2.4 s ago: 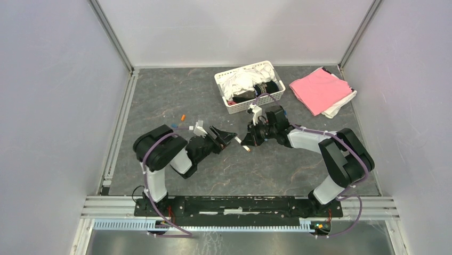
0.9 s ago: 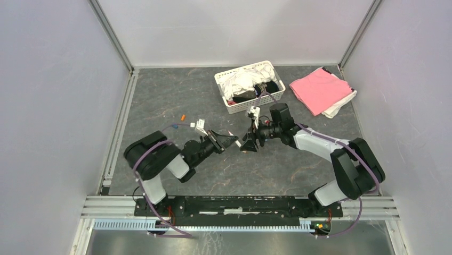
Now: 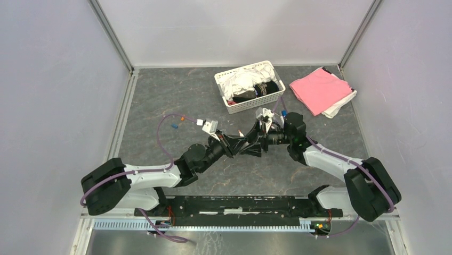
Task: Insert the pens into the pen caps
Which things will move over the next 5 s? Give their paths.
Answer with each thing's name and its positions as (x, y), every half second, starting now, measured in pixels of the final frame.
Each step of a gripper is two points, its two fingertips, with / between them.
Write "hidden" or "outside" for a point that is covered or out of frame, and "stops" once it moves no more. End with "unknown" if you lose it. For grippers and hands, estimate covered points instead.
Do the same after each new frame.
white pen with orange tip: (246, 139) (245, 138) (245, 137) (244, 139) (244, 140) (247, 139) (247, 139) (247, 139) (247, 139) (251, 135) (260, 128)
orange pen cap: (183, 118) (183, 118) (183, 118) hidden hidden hidden (183, 118) (183, 118) (189, 122) (201, 131) hidden
robot's left gripper: (246, 137)/(247, 137) (247, 135)/(248, 135) (246, 134)/(247, 135) (240, 134)/(247, 136) (202, 119)/(222, 121) (172, 109)/(190, 108) (176, 107)/(190, 107) (181, 116)/(187, 117) (185, 119)/(186, 119) (210, 142)/(211, 143) (208, 152)/(210, 156)
robot's right gripper: (239, 152)/(239, 142) (238, 151)/(238, 145) (238, 147)/(238, 145) (238, 151)/(238, 149) (239, 148)/(239, 146) (242, 147)/(242, 145) (242, 147)/(242, 145) (242, 147)/(242, 145) (242, 147)/(242, 145) (246, 143)/(246, 141) (254, 135)/(254, 133)

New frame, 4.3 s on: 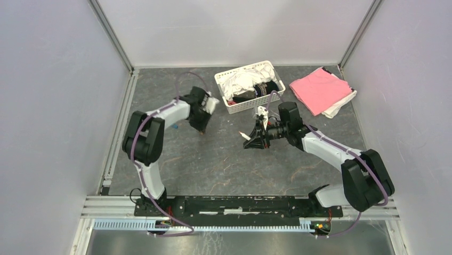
white pen with orange tip: (248, 138) (258, 130) stops
orange pen cap: (201, 131) hidden (208, 154) (208, 154) (208, 154) (208, 154) (209, 153) (209, 151) stops
robot's left gripper: (203, 131)/(204, 132) (208, 153)/(209, 156) (205, 143)/(209, 147) (202, 126)/(216, 127) (206, 147)/(210, 140) (205, 155)/(209, 145) (205, 158)/(208, 149) (205, 151)/(206, 149) (203, 149)/(206, 145) (207, 151)/(210, 147) (207, 151)/(210, 147)
robot's right gripper: (244, 146)/(244, 144) (253, 135)/(253, 133) stops

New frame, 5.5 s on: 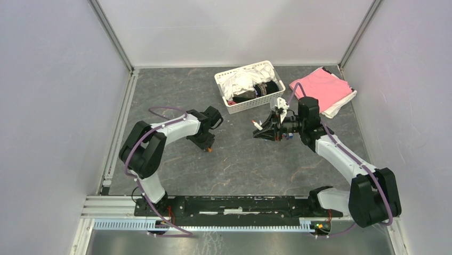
white pen with orange tip: (260, 127) (253, 140) (246, 152) (243, 151) (240, 149) (238, 148) stops
orange pen cap: (209, 149) (209, 145) (209, 141) (217, 138) (224, 134) (228, 133) stops
robot's left gripper: (206, 150)/(208, 148) (207, 149)/(207, 148) (208, 139)/(208, 138) (222, 129)/(222, 128) (229, 132)/(229, 132) stops
robot's right gripper: (253, 135)/(253, 133) (253, 138)/(253, 135) (241, 161)/(241, 160) (234, 163)/(235, 161) (233, 159)/(234, 158) stops

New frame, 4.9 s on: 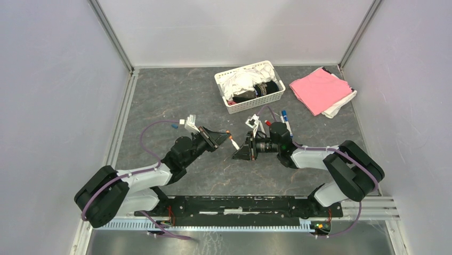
robot's left gripper: (229, 134)/(230, 134) (230, 135)/(231, 135) (234, 139)/(235, 138) (239, 143)/(241, 143) (231, 141)/(238, 144) (222, 138)/(230, 145) (231, 136)/(240, 143) (235, 131)/(244, 139) (231, 129)/(240, 137) (233, 131)/(240, 138) (239, 136)/(243, 141)

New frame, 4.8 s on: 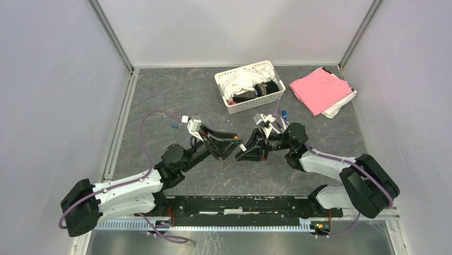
white pen with orange tip: (242, 147) (242, 147) (242, 147) (242, 147) (241, 147) (241, 147) (241, 147) (242, 148) (244, 150) (246, 153) (250, 156)
robot's left gripper: (237, 134)/(242, 139) (239, 136)/(243, 141) (241, 135)/(243, 137) (244, 137)/(244, 137) (243, 136)/(243, 136) (243, 137)/(243, 137) (243, 138)/(243, 138) (243, 138)/(243, 138) (247, 144)/(247, 144) (249, 145)/(249, 145) (251, 152)/(251, 152)
robot's right gripper: (236, 158)/(235, 156) (236, 158)/(235, 156) (236, 158)/(235, 156) (236, 159)/(236, 157) (235, 158)/(235, 156) (236, 159)/(236, 157) (237, 160)/(237, 158) (237, 160)/(236, 158) (240, 163)/(240, 161) (242, 164)/(241, 162) (245, 169)/(244, 167)

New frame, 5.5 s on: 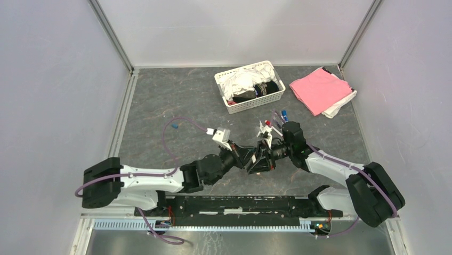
white pen with orange tip: (254, 159) (255, 161) (258, 162) (254, 144) (252, 133) (253, 138) (253, 141) (254, 140) (255, 139) (255, 136) (256, 135)
orange pen cap: hidden hidden (249, 161) (240, 168) (229, 148) hidden hidden hidden hidden hidden (223, 161)
robot's left gripper: (257, 151)/(257, 151) (256, 158)/(256, 158) (252, 165)/(252, 165) (246, 183)/(246, 183) (231, 150)/(231, 150) (225, 158)/(225, 158) (218, 154)/(226, 156) (220, 155)/(226, 156) (219, 150)/(227, 152) (215, 159)/(220, 156) (222, 153)/(226, 155)
robot's right gripper: (247, 170)/(246, 168) (251, 174)/(251, 173) (254, 167)/(254, 166) (246, 140)/(247, 138) (248, 138)/(248, 135) (251, 147)/(252, 145) (251, 146)/(251, 144) (251, 139)/(251, 137) (251, 144)/(251, 141) (250, 143)/(250, 140) (256, 136)/(256, 133)

